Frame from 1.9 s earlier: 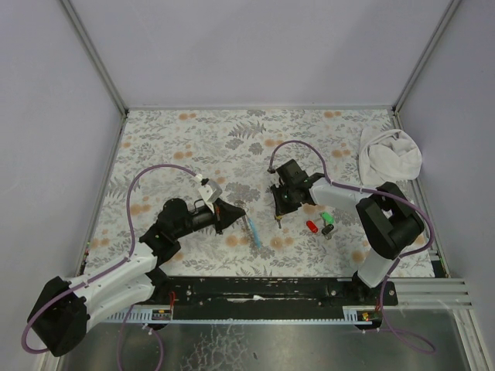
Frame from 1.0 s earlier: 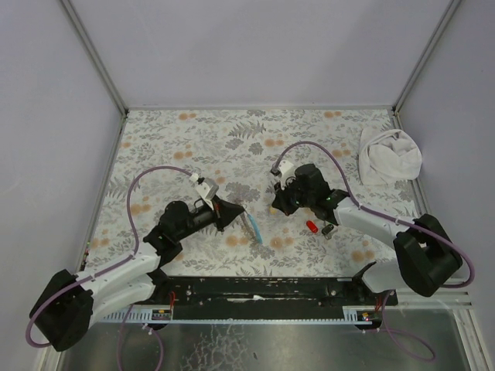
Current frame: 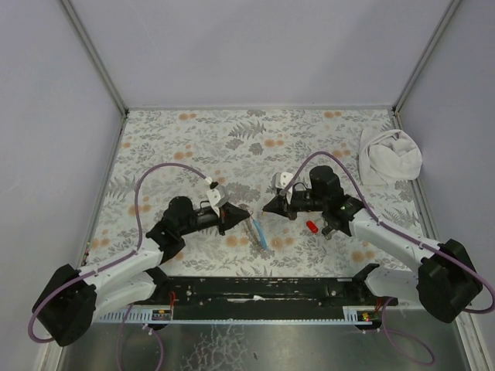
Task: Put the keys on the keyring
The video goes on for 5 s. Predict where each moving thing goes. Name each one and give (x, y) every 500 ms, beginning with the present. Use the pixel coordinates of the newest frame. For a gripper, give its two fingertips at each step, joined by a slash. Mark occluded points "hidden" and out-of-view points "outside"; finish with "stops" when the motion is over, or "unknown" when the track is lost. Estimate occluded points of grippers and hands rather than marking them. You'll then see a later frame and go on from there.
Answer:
keyring with blue handle: (257, 231) (261, 235) (258, 240) stops
key with yellow tag: (266, 211) (267, 219) (268, 224) stops
robot's left gripper: (251, 215)/(251, 215) (257, 220)/(257, 220) (257, 224)/(257, 224) stops
robot's right gripper: (263, 209)/(263, 209) (264, 216)/(264, 216) (265, 221)/(265, 221) stops

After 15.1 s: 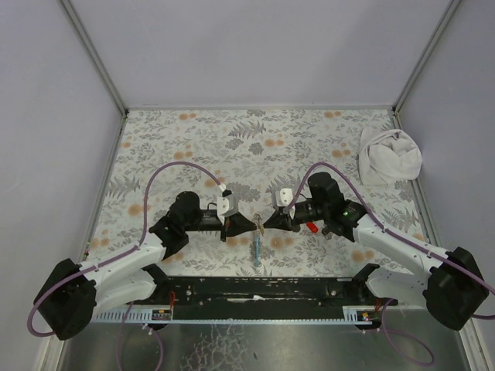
robot's left gripper: (258, 228)/(258, 228) (258, 230)/(258, 230) (258, 229)/(258, 229) (259, 229)/(259, 229) (260, 228)/(260, 228) (260, 227)/(260, 227) (260, 222)/(260, 222) (258, 221)/(258, 221) (257, 216)/(257, 216) stops
robot's right gripper: (264, 226)/(263, 225) (263, 229)/(262, 225) (263, 228)/(263, 228) (263, 228)/(263, 228) (263, 226)/(263, 226) (264, 226)/(264, 226) (264, 224)/(264, 224) (263, 223)/(263, 223) (261, 223)/(261, 221) (262, 223)/(262, 212) (259, 222)/(259, 215)

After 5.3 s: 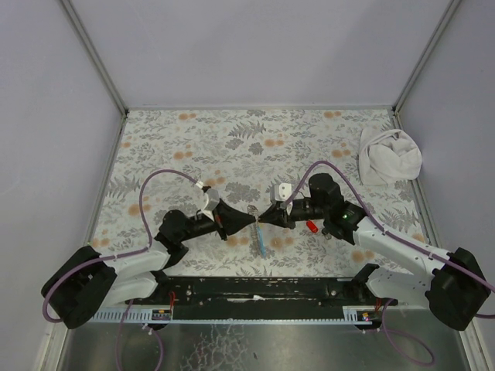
keyring with blue handle: (258, 232) (259, 238) (257, 238) (256, 237) (256, 238) (258, 238) (255, 234) (251, 231) (249, 233) (249, 235) (254, 235)
robot's left gripper: (256, 218)/(256, 218) (255, 215)/(255, 218) (256, 214)/(258, 220) (257, 218)/(258, 225) (261, 222)/(261, 227) (260, 222)/(260, 222) (257, 215)/(257, 215) (253, 211)/(253, 211) (253, 210)/(253, 210) (250, 207)/(253, 212) (257, 214)/(258, 221)

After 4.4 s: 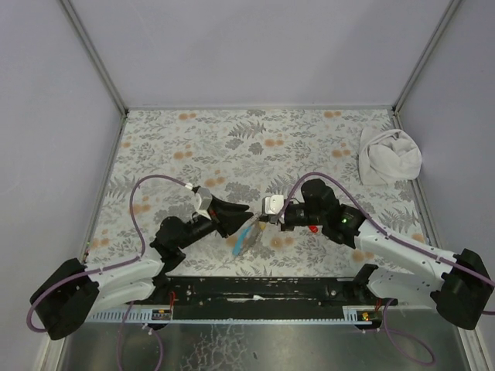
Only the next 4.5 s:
robot's left gripper: (250, 207)/(253, 211) (256, 213)/(257, 220) (258, 221)/(258, 225) (259, 223)/(259, 223) (258, 221)/(258, 221) (256, 216)/(256, 216) (257, 214)/(257, 214) (255, 209)/(255, 209) (250, 207)/(253, 212) (252, 209)/(254, 216)

